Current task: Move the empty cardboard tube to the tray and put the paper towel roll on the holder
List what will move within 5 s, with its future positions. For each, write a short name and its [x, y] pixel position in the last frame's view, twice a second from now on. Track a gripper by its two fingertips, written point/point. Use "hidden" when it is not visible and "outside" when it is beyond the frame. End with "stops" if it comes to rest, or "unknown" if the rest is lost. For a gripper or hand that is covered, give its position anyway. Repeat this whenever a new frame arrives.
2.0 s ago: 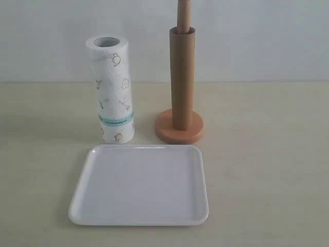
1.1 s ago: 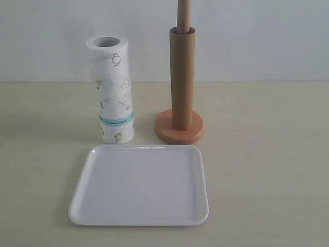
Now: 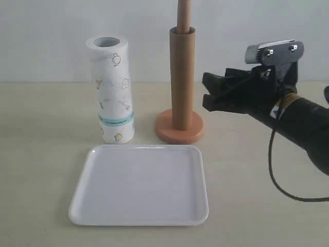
brown cardboard tube: [182, 79] [182, 79] [182, 78] [189, 24] hidden [249, 23] [172, 135] [159, 156] [147, 167] [140, 171] [136, 173]
robot's right gripper: [206, 78]/[228, 74] [163, 74]/[200, 67] [167, 77]/[188, 72] outside outside [197, 8]/outside [154, 146]/[160, 115] [146, 168]/[150, 141] [131, 180]/[135, 153] [127, 188]/[130, 162] [128, 191]/[131, 162]

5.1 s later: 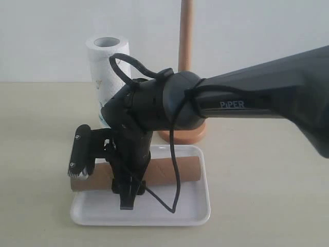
robot's right gripper: [128, 193]/[131, 160] [129, 194]/[133, 161] [128, 189]/[135, 155] [134, 146]/[148, 110] [166, 144]/[166, 144] [146, 153]/[146, 152] [143, 150]/[144, 150] [163, 134]/[163, 134] [166, 86]/[166, 86] [288, 119]/[288, 119] outside

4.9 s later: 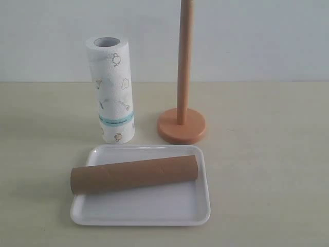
robot's left gripper: outside outside outside outside outside outside outside outside outside outside [9, 25]/[11, 25]

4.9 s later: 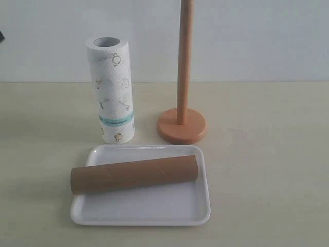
printed paper towel roll: [113, 90] [113, 90] [113, 90] [113, 90] [112, 89] [109, 77] [98, 28] hidden [184, 3] [186, 6] [185, 19]
robot's left gripper: outside [48, 64]/[50, 64] [60, 84]/[95, 99] [86, 85]/[117, 102] [100, 77]/[129, 91] [104, 76]/[126, 86] [88, 6]/[116, 17] outside outside outside outside

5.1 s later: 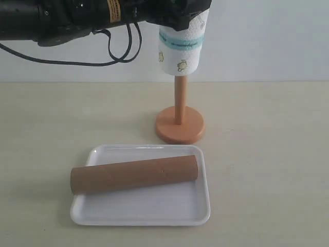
brown cardboard tube: [134, 174] [134, 179] [134, 189] [134, 199] [134, 200] stops
printed paper towel roll: [185, 22] [186, 47] [174, 62] [171, 78] [168, 85] stops
wooden paper towel holder: [180, 79] [178, 82] [171, 85] [169, 86] stops
white rectangular tray: [142, 185] [142, 189] [142, 195] stops
robot's left gripper: outside [184, 33]/[208, 50] [169, 50]/[193, 63] [164, 55]/[194, 70] [156, 31]/[190, 47] outside outside outside [151, 46]/[153, 47] [142, 91]/[144, 92] [138, 116]/[139, 119]

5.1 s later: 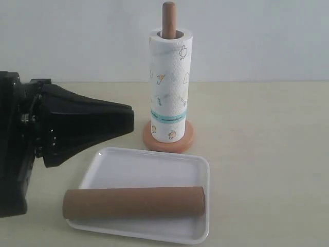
robot's left gripper: [138, 117]/[139, 119] [72, 98]/[73, 100] outside outside outside outside outside stops

